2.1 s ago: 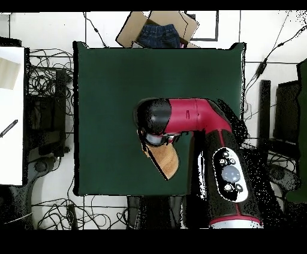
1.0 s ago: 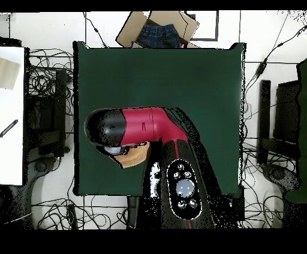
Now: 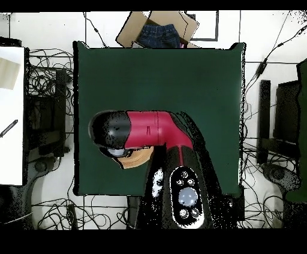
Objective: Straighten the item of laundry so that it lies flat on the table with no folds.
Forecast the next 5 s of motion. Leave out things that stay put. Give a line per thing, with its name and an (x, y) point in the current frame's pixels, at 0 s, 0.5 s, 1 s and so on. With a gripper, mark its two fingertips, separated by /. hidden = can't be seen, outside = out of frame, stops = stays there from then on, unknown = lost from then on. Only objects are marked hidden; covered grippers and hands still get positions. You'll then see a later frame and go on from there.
tan cloth: (133, 142) (130, 137) (129, 130) stops
gripper: (129, 141)/(130, 141) (124, 141)/(126, 142) (117, 141)/(128, 144) (116, 141)/(127, 144) (116, 140)/(127, 143) (118, 135)/(128, 138) (114, 141)/(124, 143) (111, 143)/(121, 145) (109, 136)/(118, 138) (104, 122)/(113, 125) (104, 118)/(113, 121)

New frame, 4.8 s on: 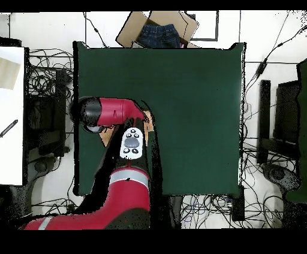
tan cloth: (129, 129) (129, 129) (129, 129) (130, 129) (132, 130) (132, 130) (131, 130) (131, 130) (133, 129) (135, 129) (135, 128)
gripper: (104, 118)/(113, 122) (105, 117)/(113, 120) (107, 118)/(116, 121) (114, 115)/(122, 119) (114, 120)/(123, 124) (117, 123)/(117, 123) (115, 124)/(115, 124) (115, 123)/(115, 123) (114, 122)/(114, 122) (113, 125)/(113, 125) (112, 129)/(112, 129)

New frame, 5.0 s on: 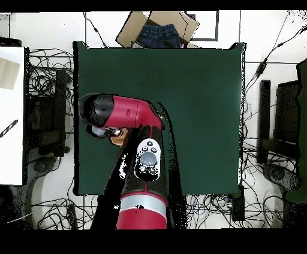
tan cloth: (135, 128) (131, 128) (129, 129) (129, 129) (131, 129) (131, 131) stops
gripper: (112, 129)/(112, 129) (112, 130)/(112, 130) (111, 129)/(111, 129) (112, 134)/(112, 134) (117, 132)/(117, 132) (118, 131)/(118, 131) (120, 131)/(120, 131) (123, 130)/(123, 130) stops

